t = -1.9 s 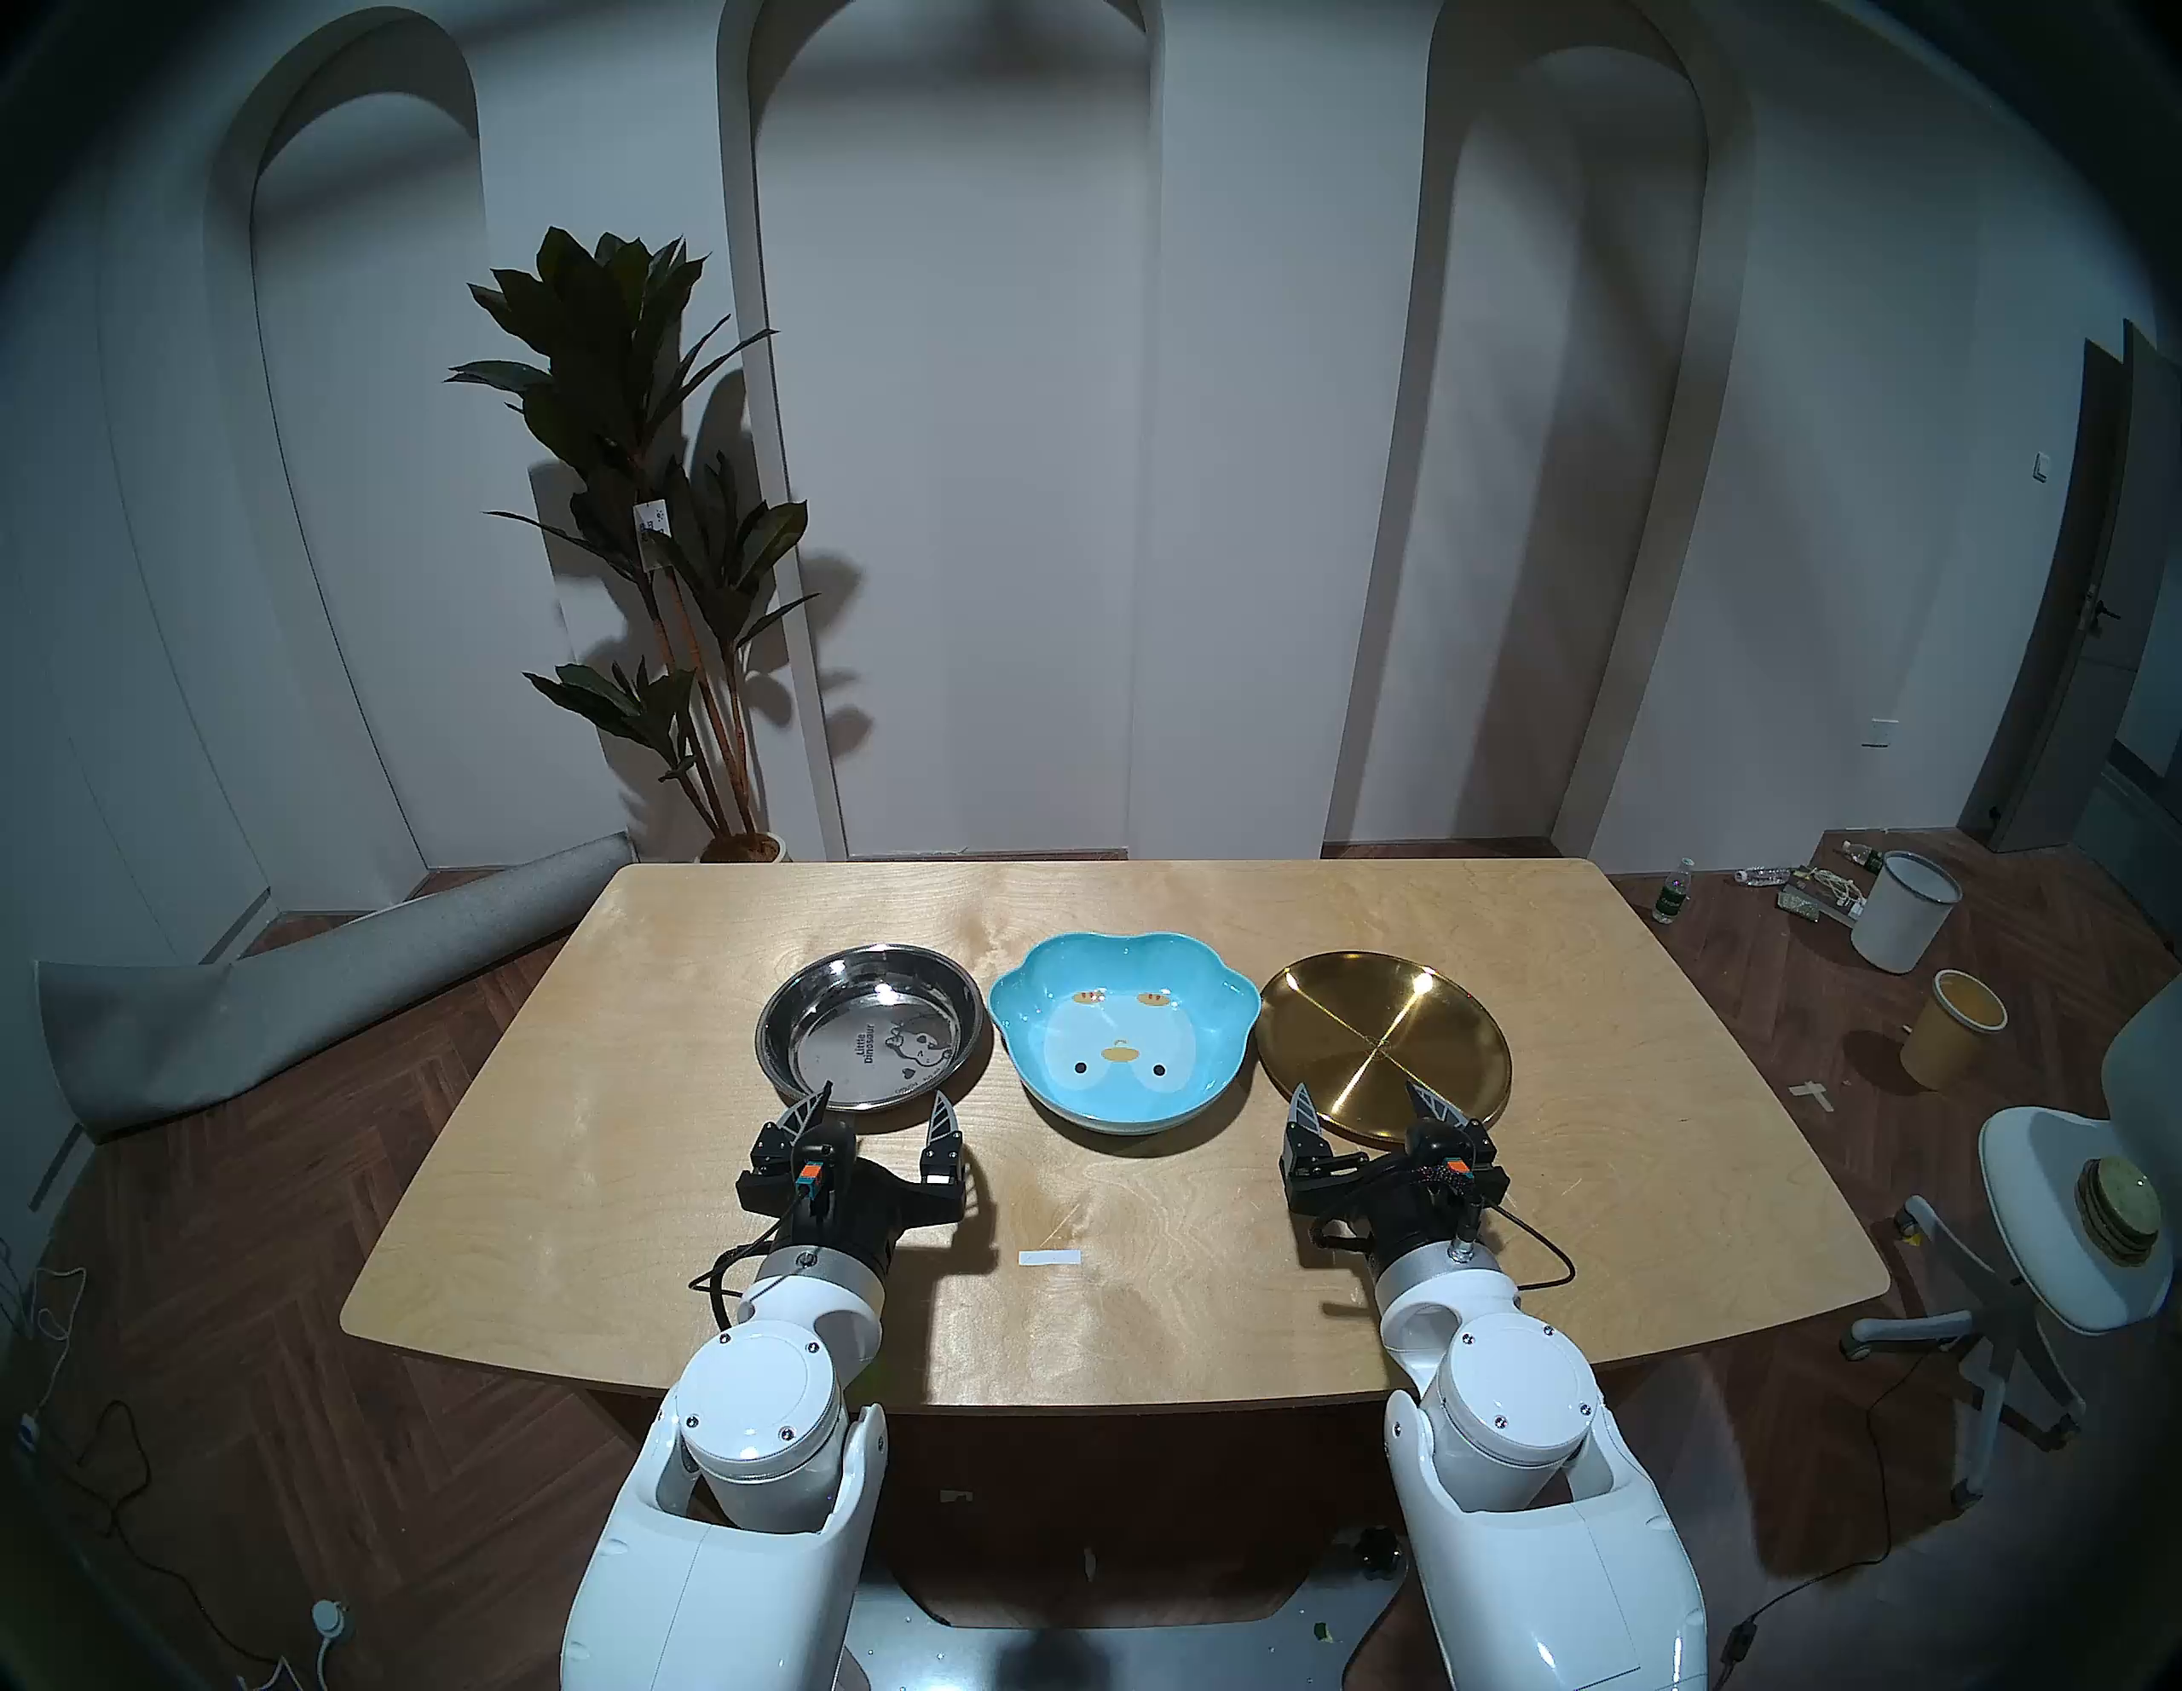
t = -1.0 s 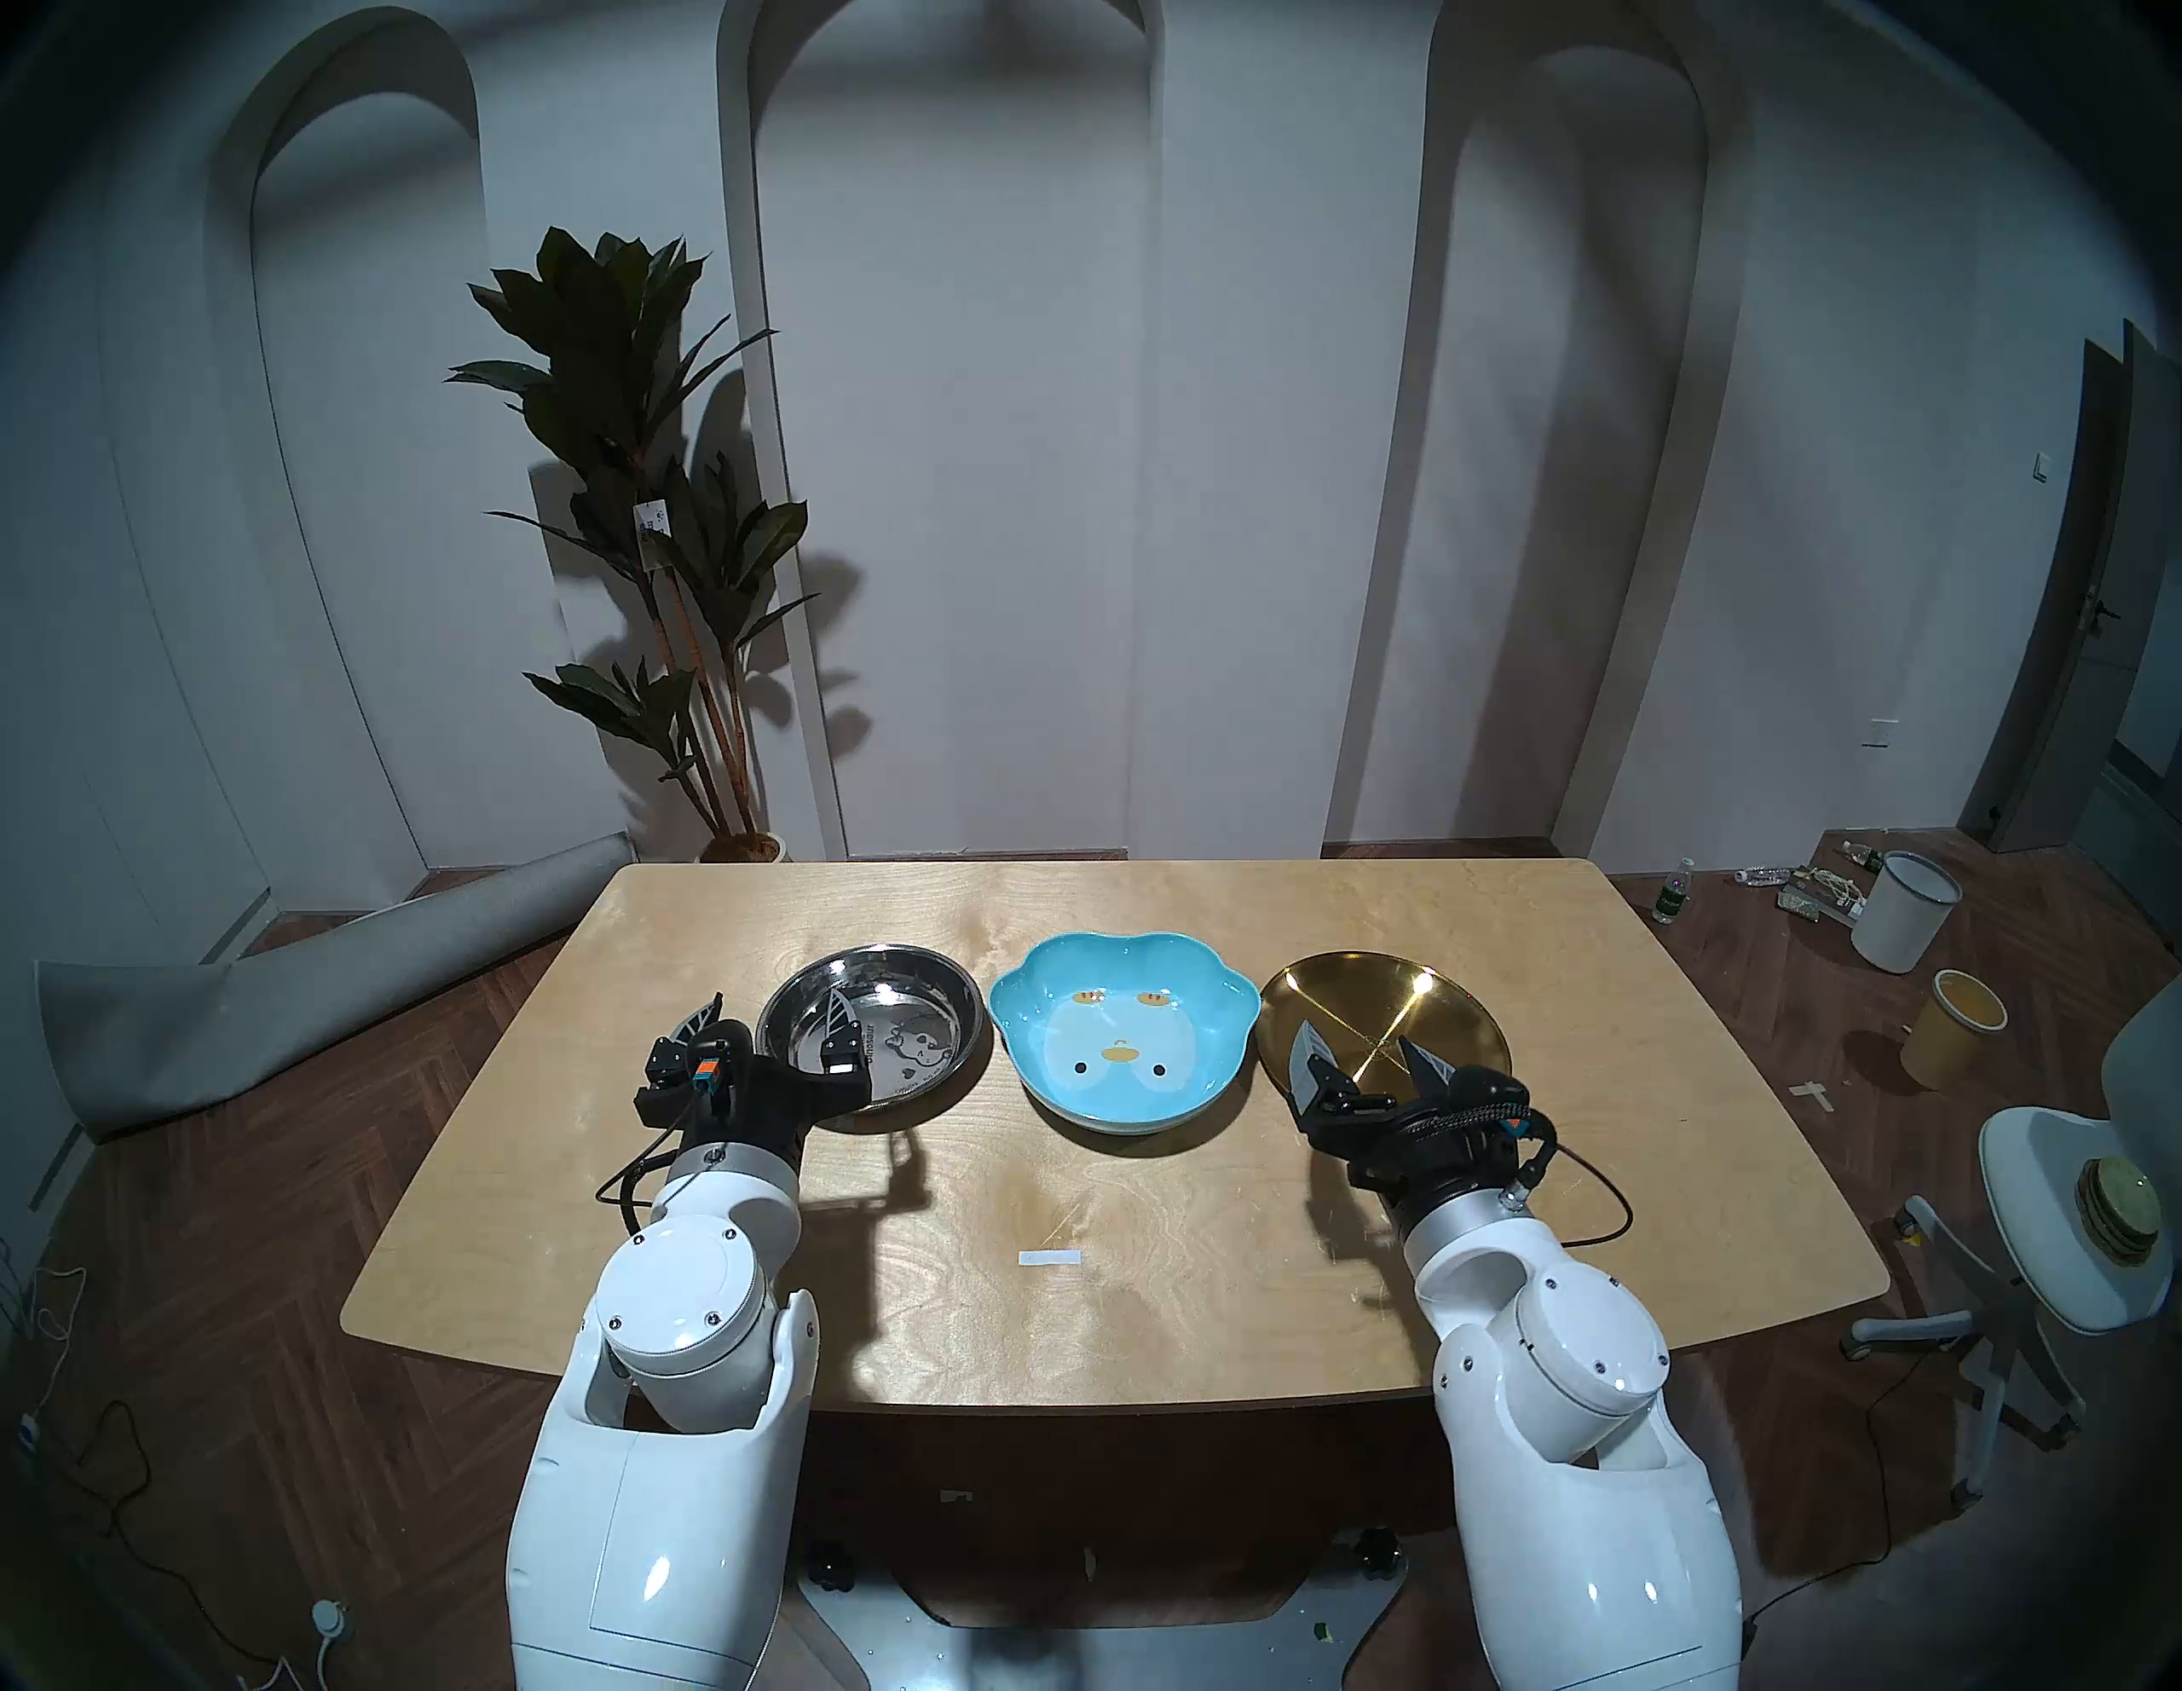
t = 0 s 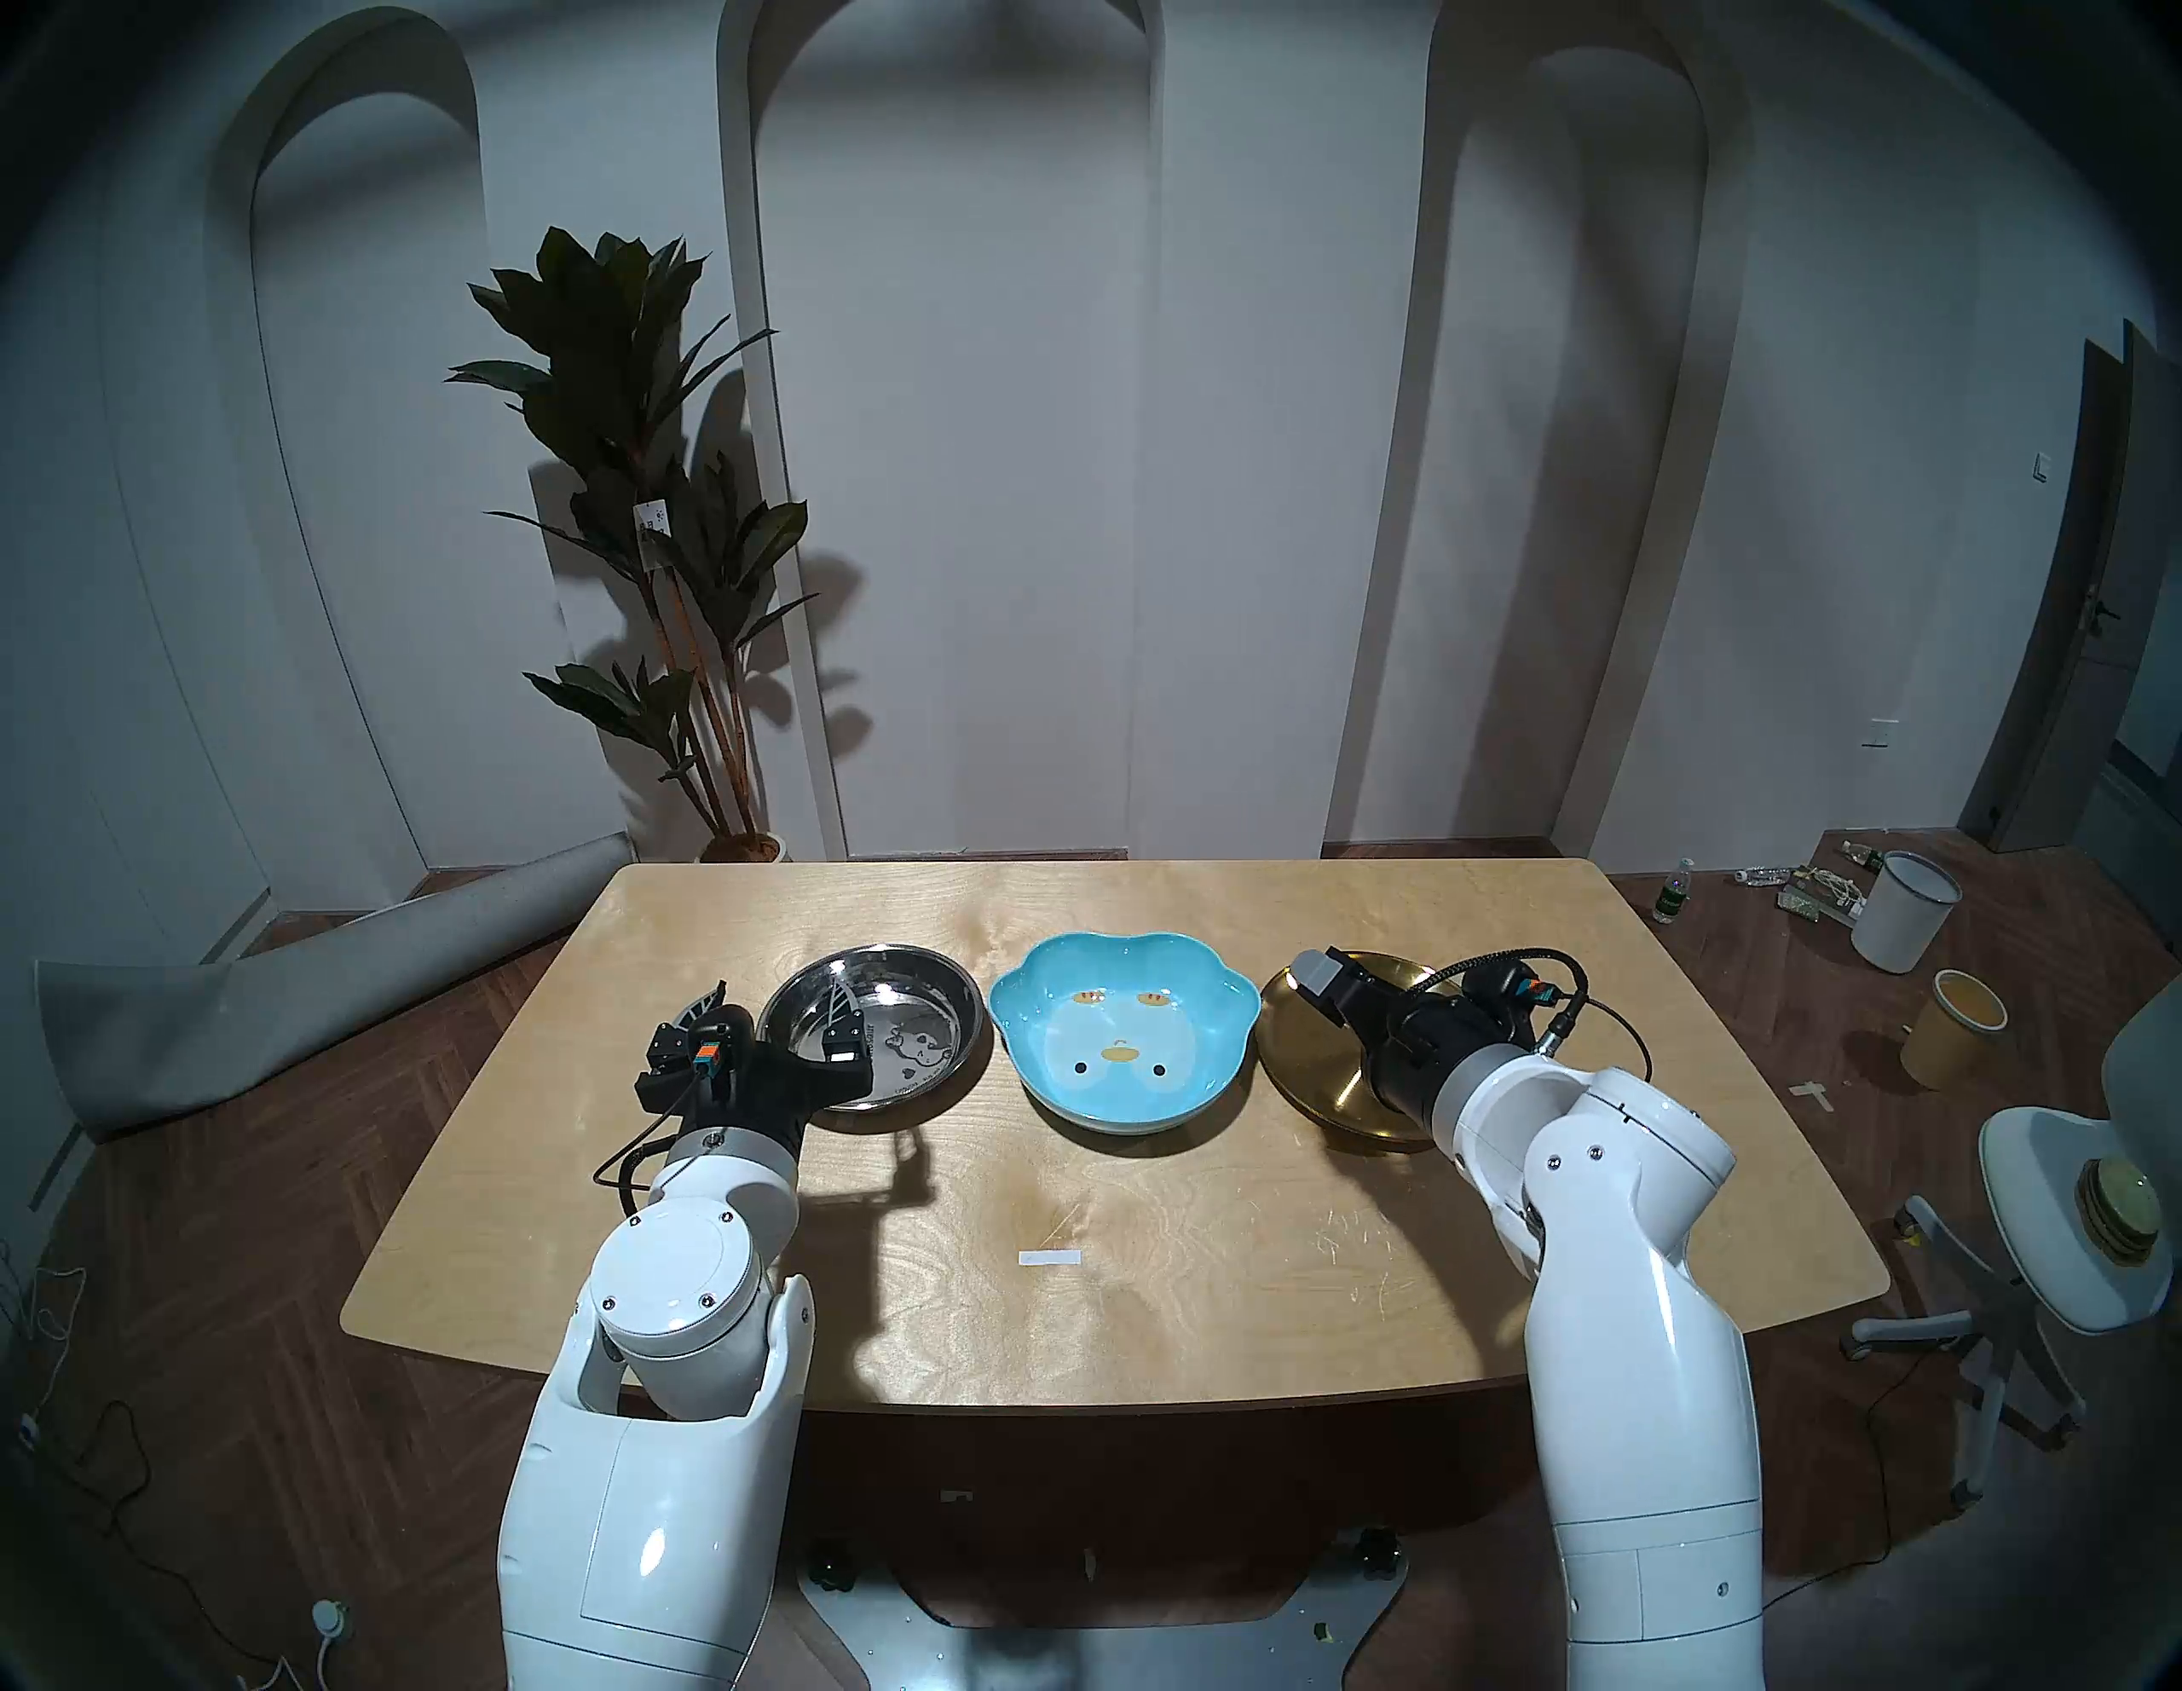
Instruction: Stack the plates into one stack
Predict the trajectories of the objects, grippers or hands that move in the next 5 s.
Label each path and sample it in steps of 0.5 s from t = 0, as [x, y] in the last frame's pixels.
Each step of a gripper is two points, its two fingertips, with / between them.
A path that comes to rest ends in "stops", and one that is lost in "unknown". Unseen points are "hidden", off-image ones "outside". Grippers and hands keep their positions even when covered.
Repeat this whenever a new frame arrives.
robot's right gripper: [1351, 1014]/[1288, 961] [1343, 1009]/[1288, 945] [1250, 1015]/[1203, 941] [1277, 937]/[1234, 852] [1269, 1055]/[1238, 953] [1276, 1144]/[1250, 1035] [1270, 1127]/[1243, 1023] [1271, 1132]/[1240, 1033] [1260, 1143]/[1225, 1051] [1244, 1121]/[1207, 1033] [1223, 1098]/[1185, 1013]

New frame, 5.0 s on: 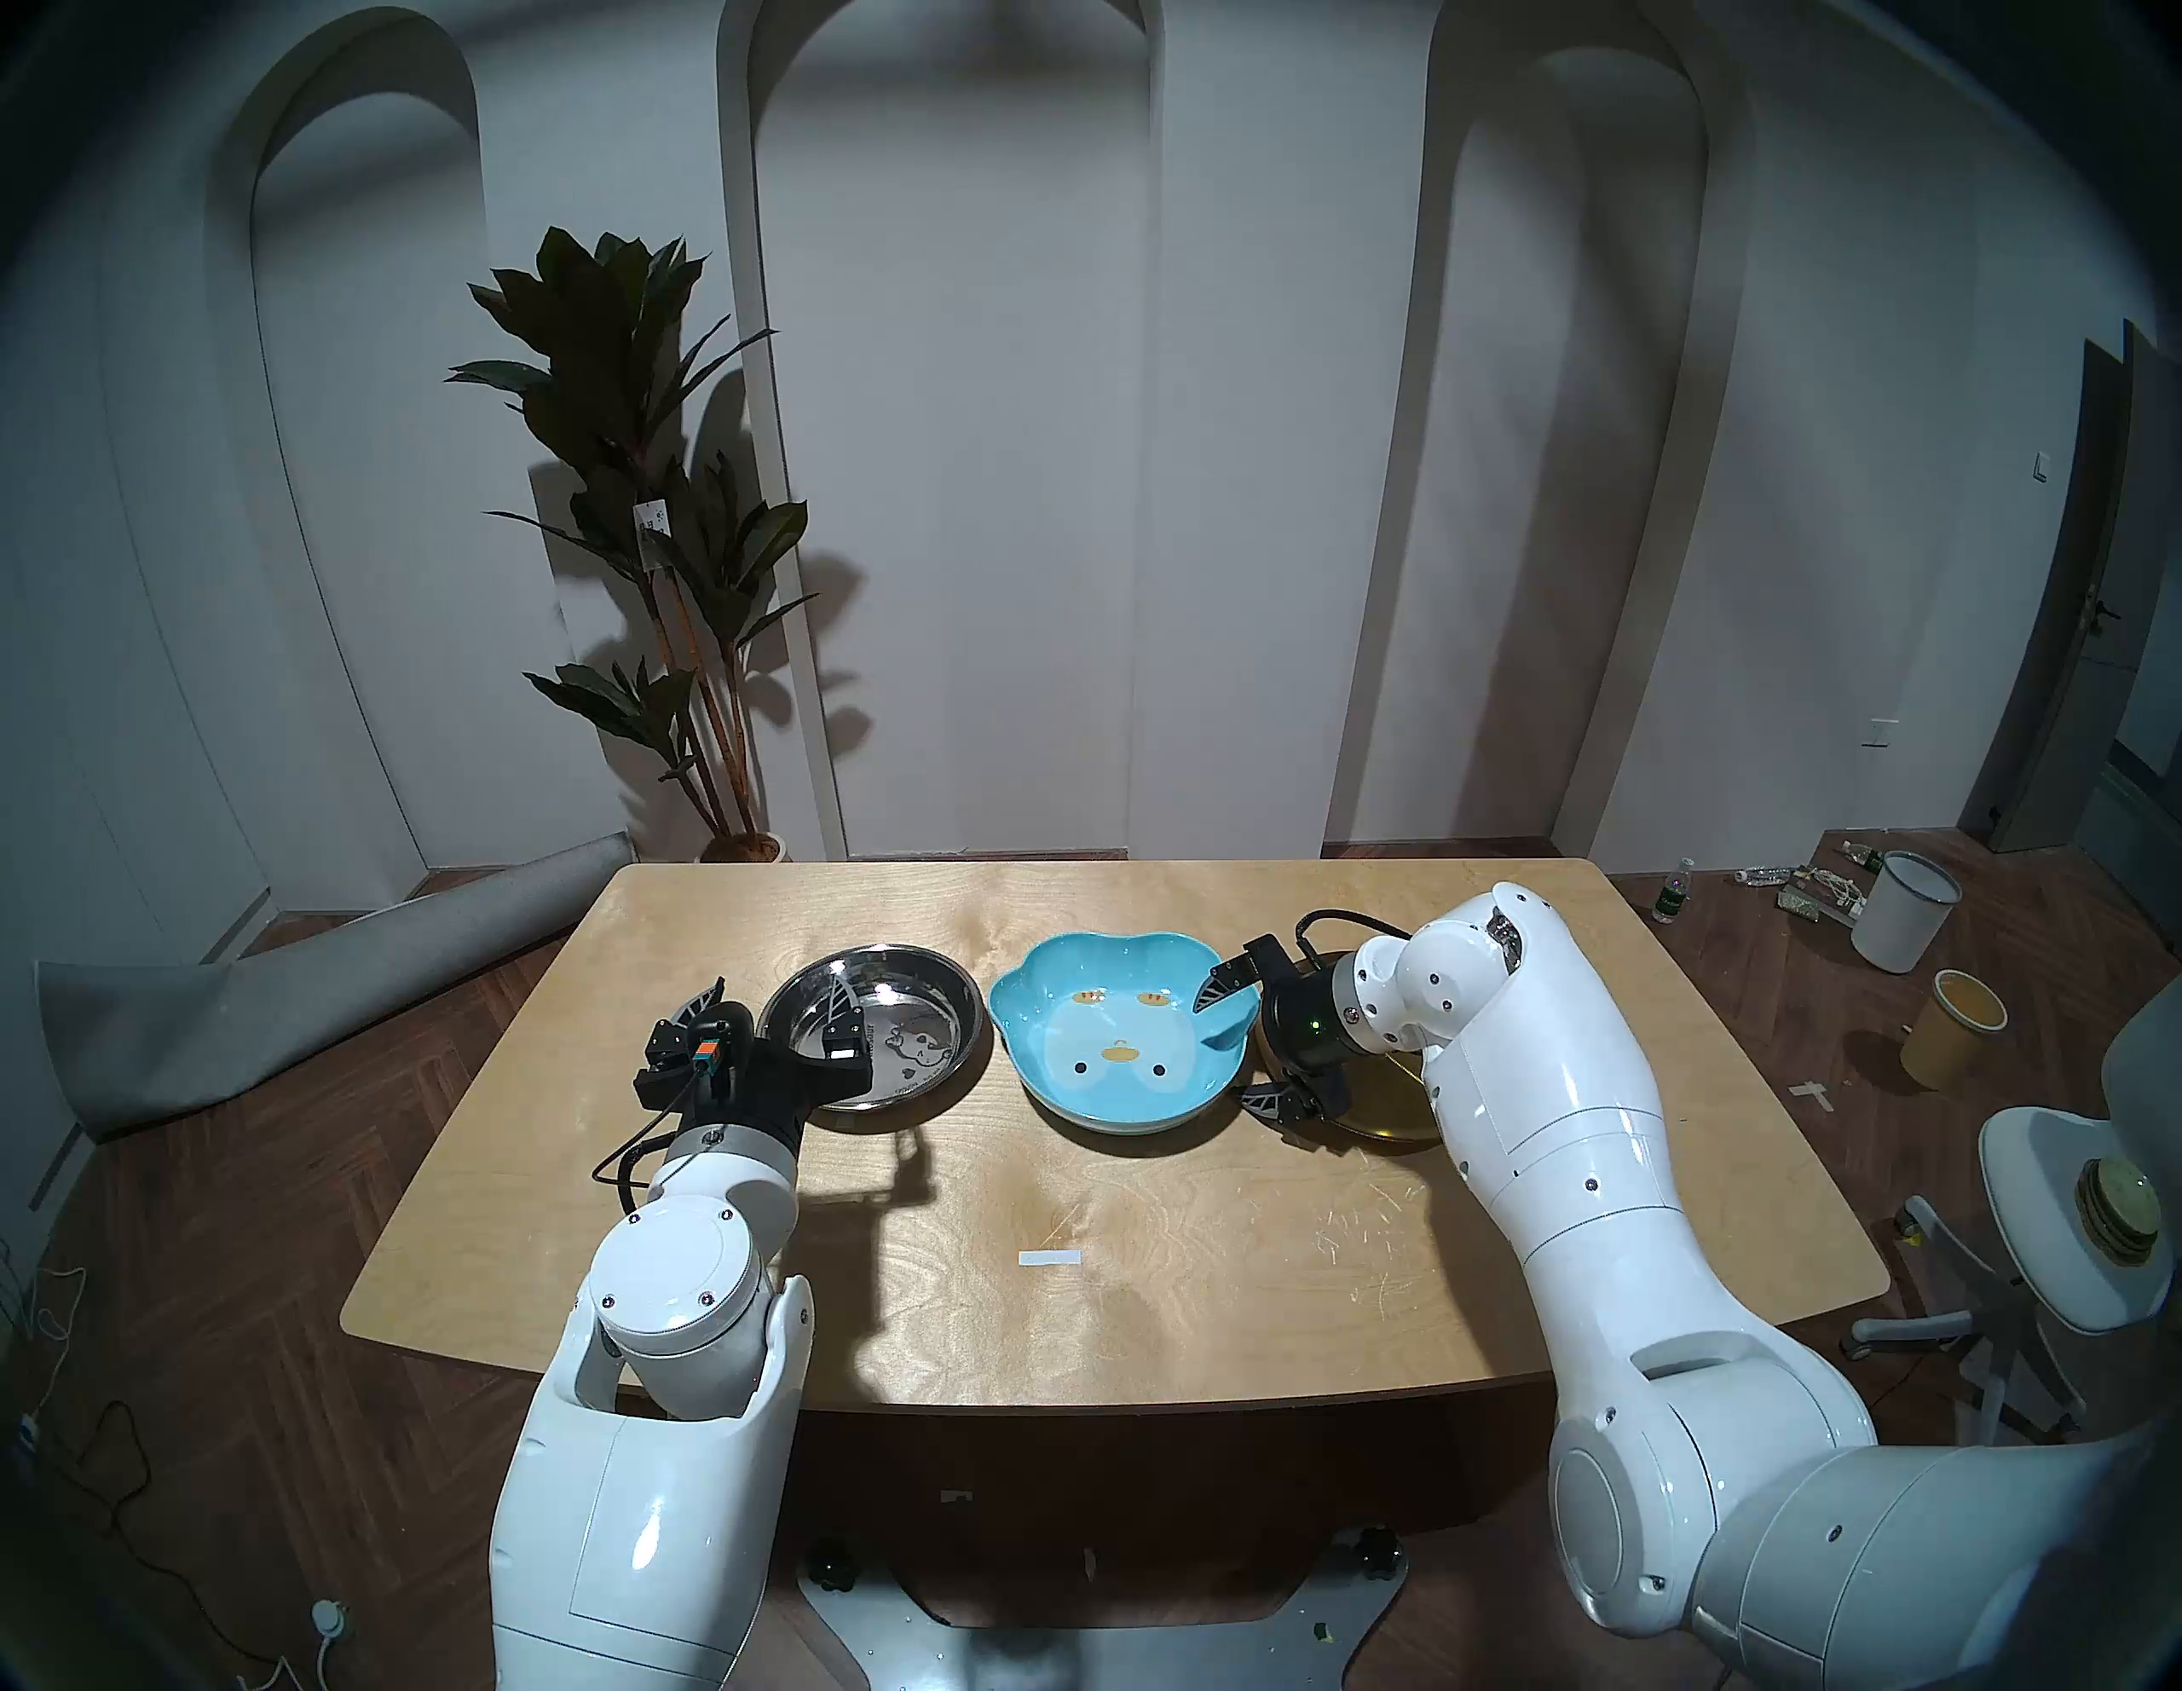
blue scalloped plastic plate: [1125, 1030] [1135, 1002] [1149, 939] [1163, 876] [1231, 866] [1299, 886] [1365, 983] [1425, 1059] [1457, 1053] [1472, 1039] [1454, 1019]
robot's right gripper: [1223, 1098]/[1185, 1013] [1205, 1096]/[1178, 1040] [1183, 1023]/[1181, 1019] [1194, 979]/[1192, 975] [1263, 970]/[1262, 967] [1333, 989]/[1330, 986] [1408, 1063]/[1406, 1059] [1476, 1177]/[1475, 1173] [1514, 1170]/[1512, 1167] [1538, 1125]/[1536, 1121] [1526, 1103]/[1524, 1100]

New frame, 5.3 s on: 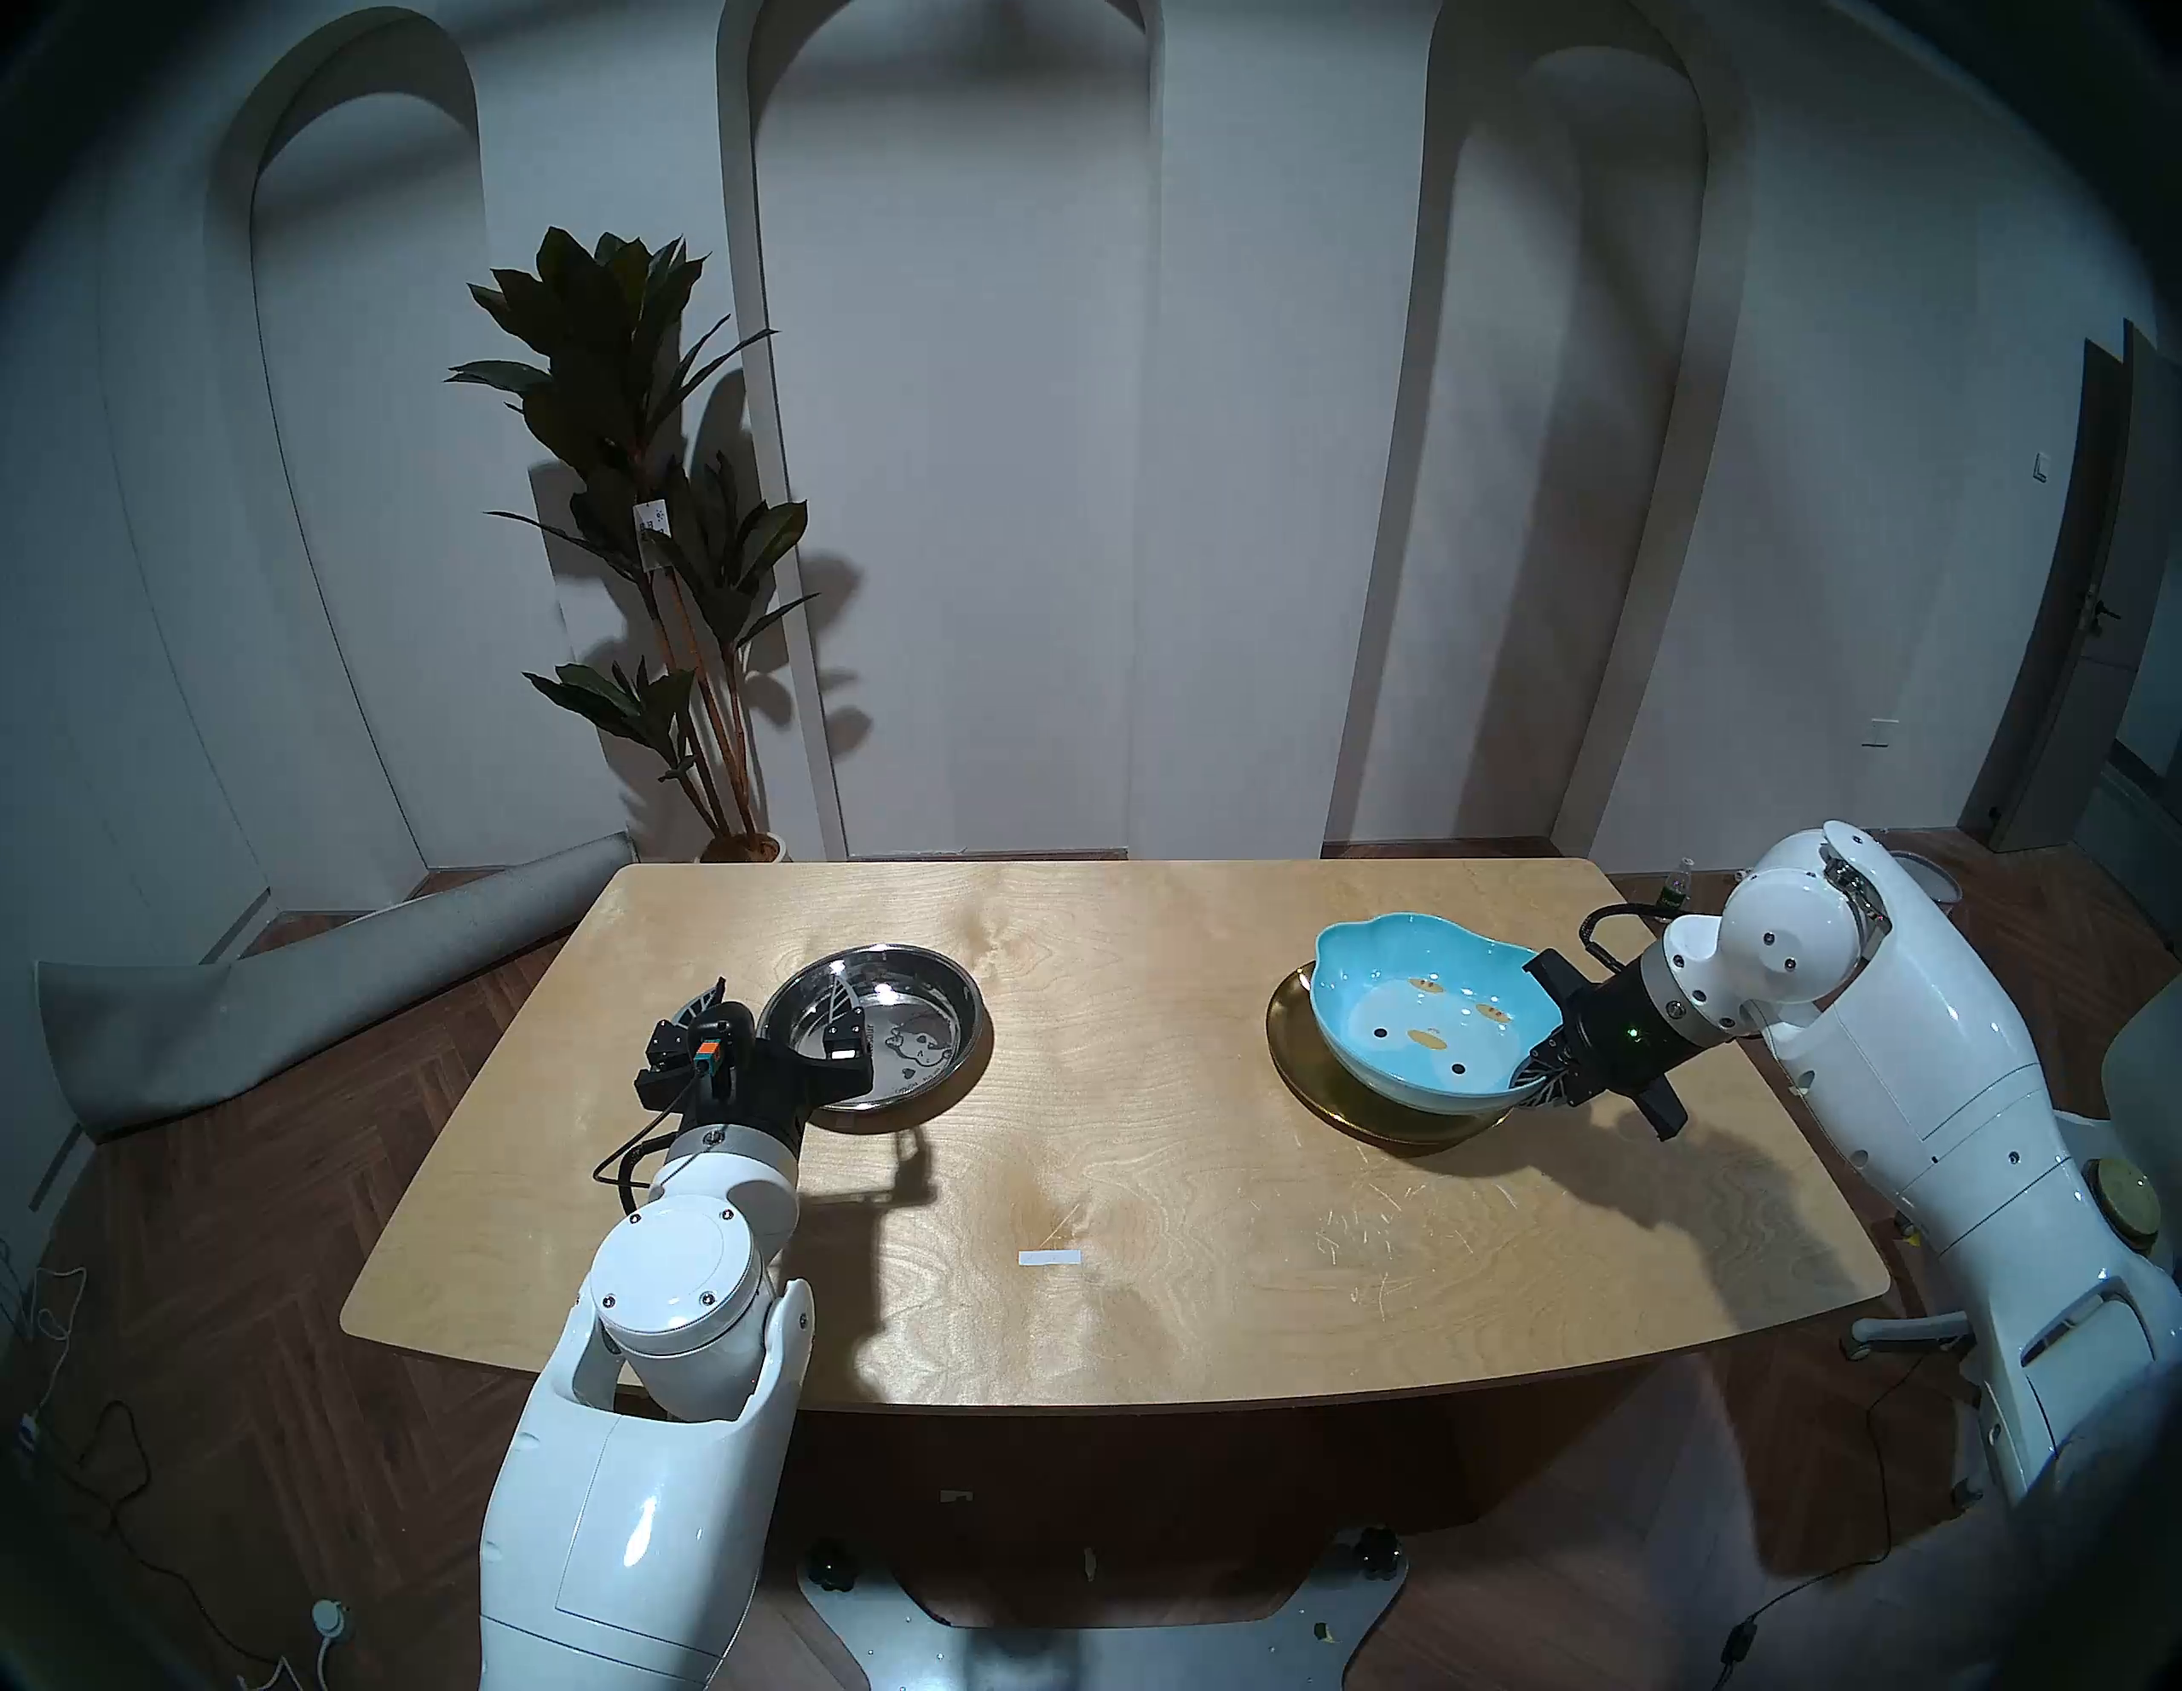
robot's right gripper: [1501, 1094]/[1498, 1092] [1483, 1107]/[1480, 1105] [1485, 1114]/[1483, 1112] [1505, 1121]/[1502, 1119] [1523, 1113]/[1521, 1111] [1511, 1106]/[1509, 1104] [1482, 1098]/[1479, 1095] [1492, 1116]/[1481, 1106] [1537, 1150]/[1463, 1081] [1524, 1037]/[1447, 965] [1503, 1126]/[1411, 1077]

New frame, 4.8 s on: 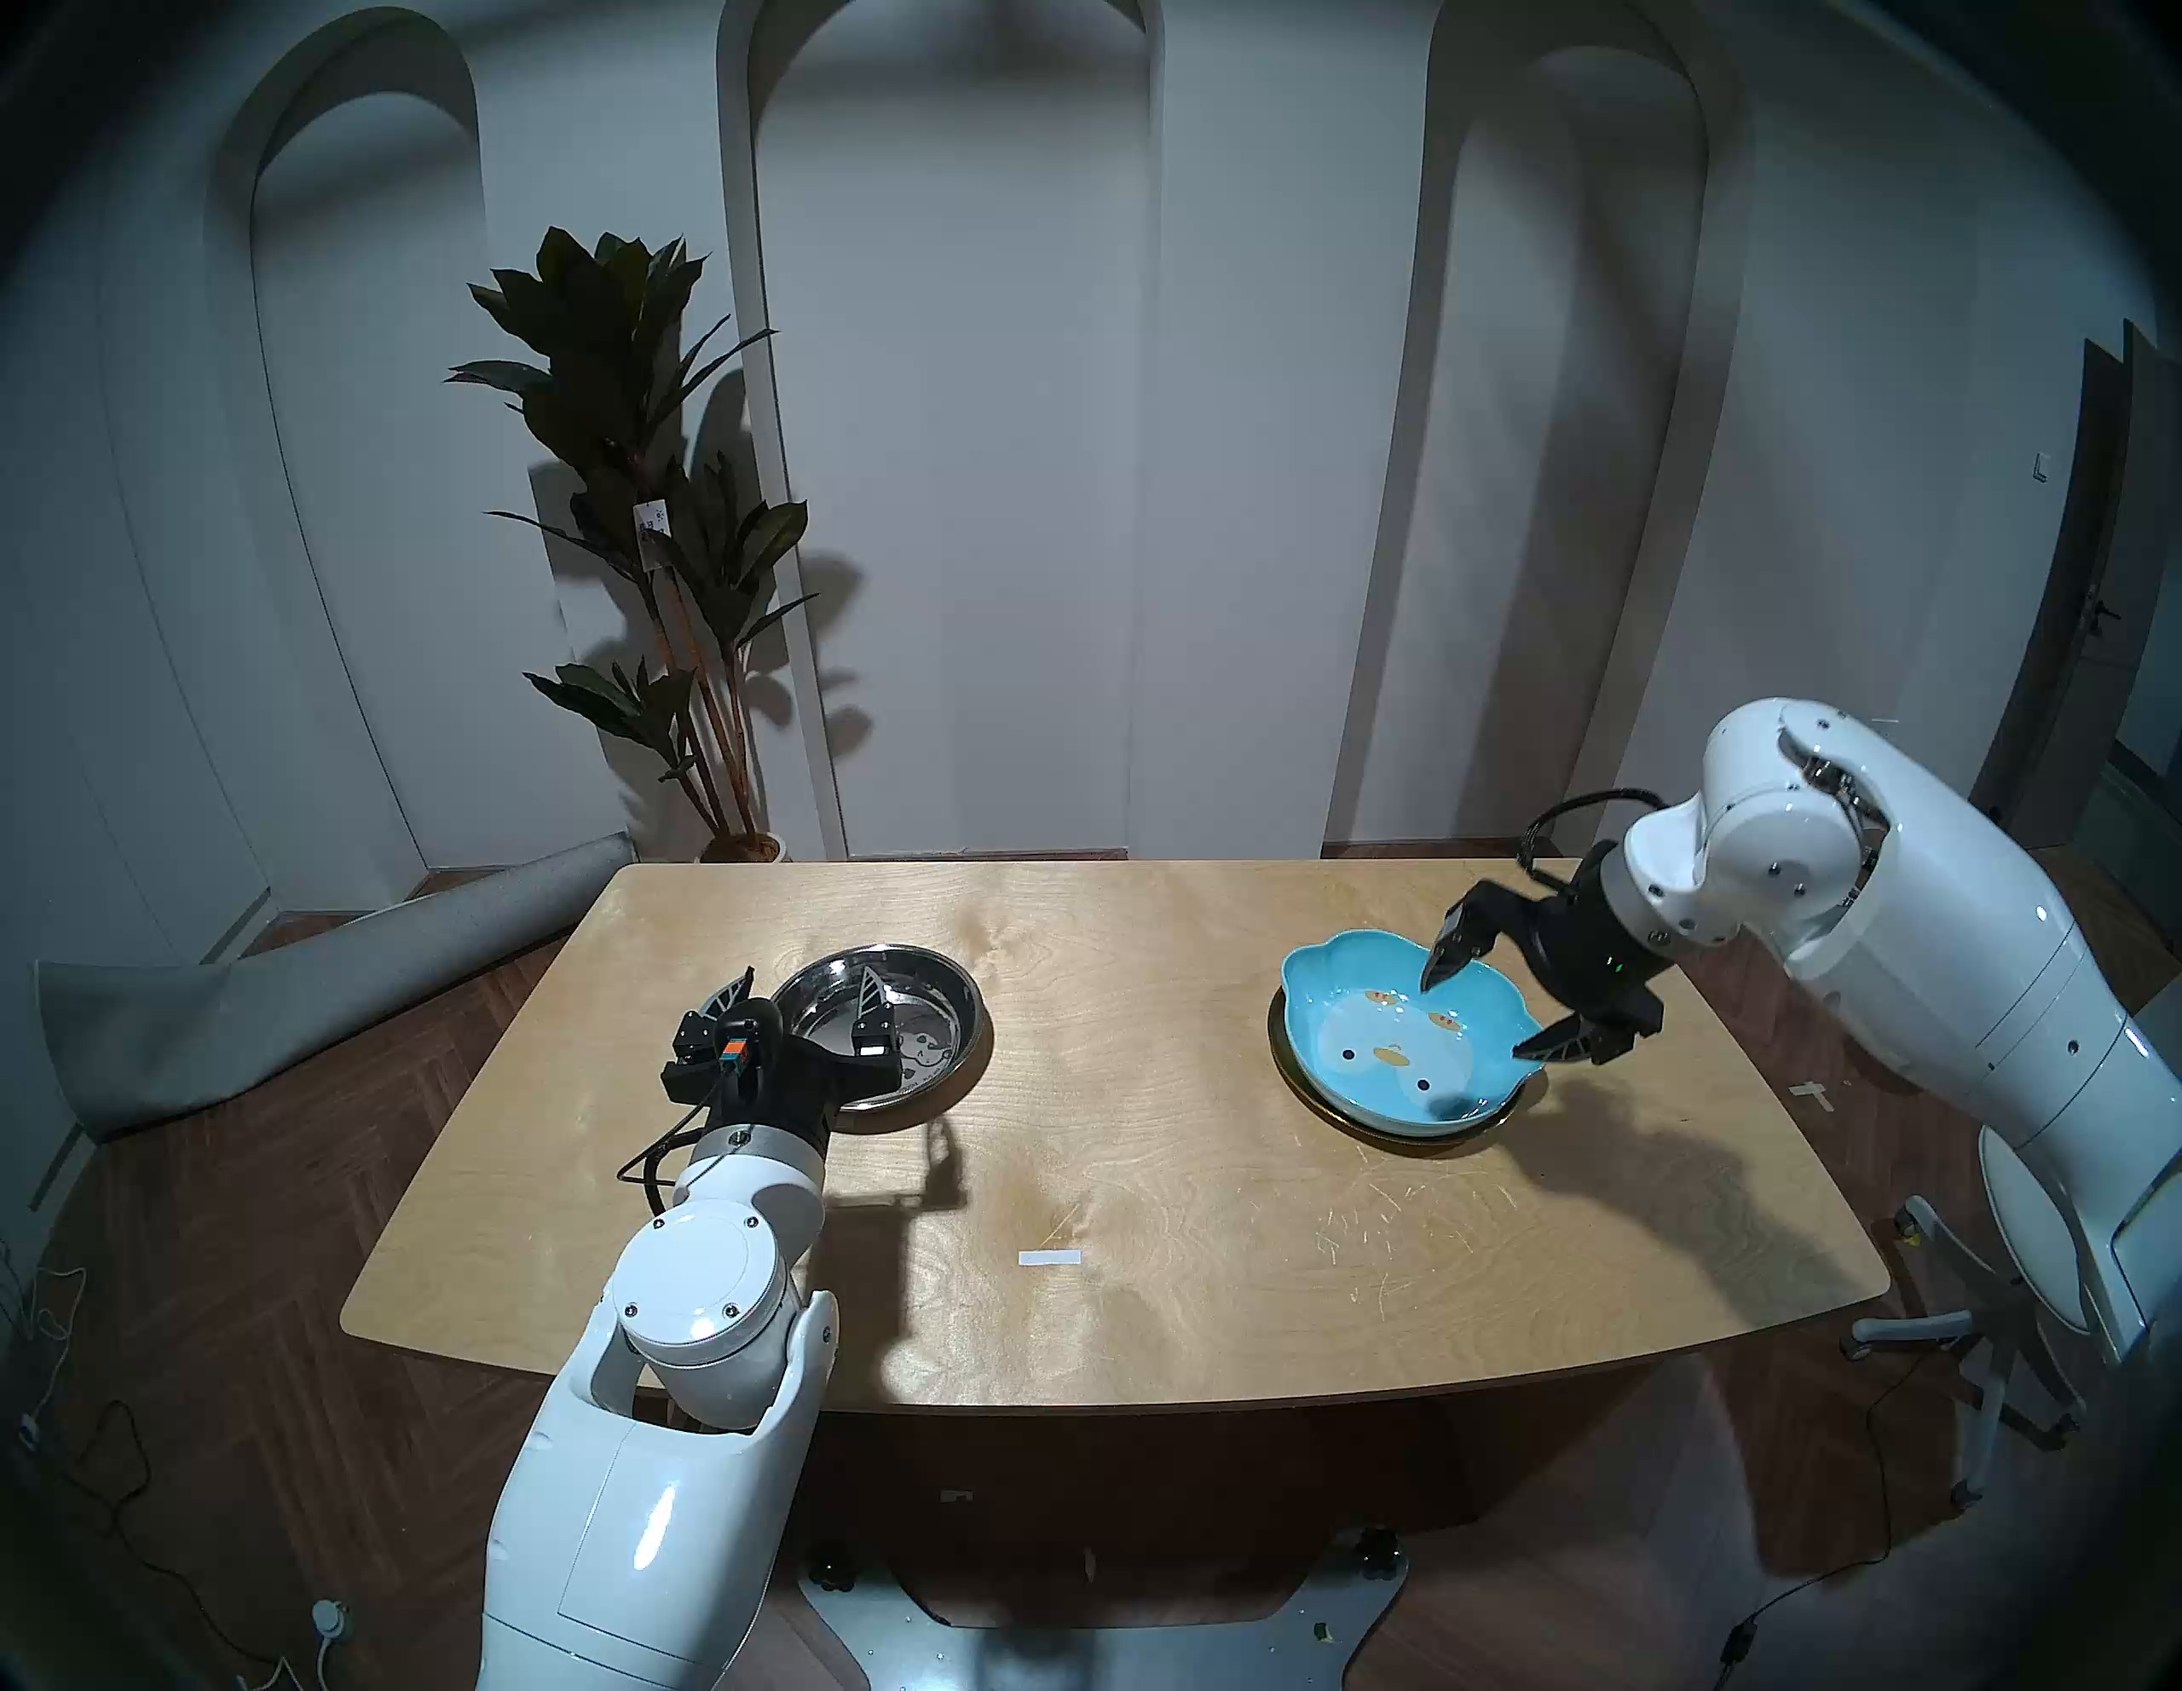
robot's left gripper: [746, 981]/[855, 975] [773, 971]/[883, 969] [740, 984]/[851, 979] [766, 983]/[880, 980] [832, 926]/[952, 925] [901, 910]/[1022, 913] [912, 903]/[1032, 904] [841, 904]/[954, 923] [698, 785]/[807, 826] [659, 782]/[750, 845] [631, 774]/[704, 855]
robot's right gripper: [1502, 1044]/[1416, 982] [1549, 1091]/[1454, 1050] [1604, 880]/[1508, 847] [1588, 917]/[1497, 896] [1576, 872]/[1486, 865] [1590, 871]/[1502, 878] [1609, 890]/[1523, 907] [1671, 921]/[1583, 946] [1723, 974]/[1635, 1002] [1769, 977]/[1680, 1005] [1780, 964]/[1689, 991]

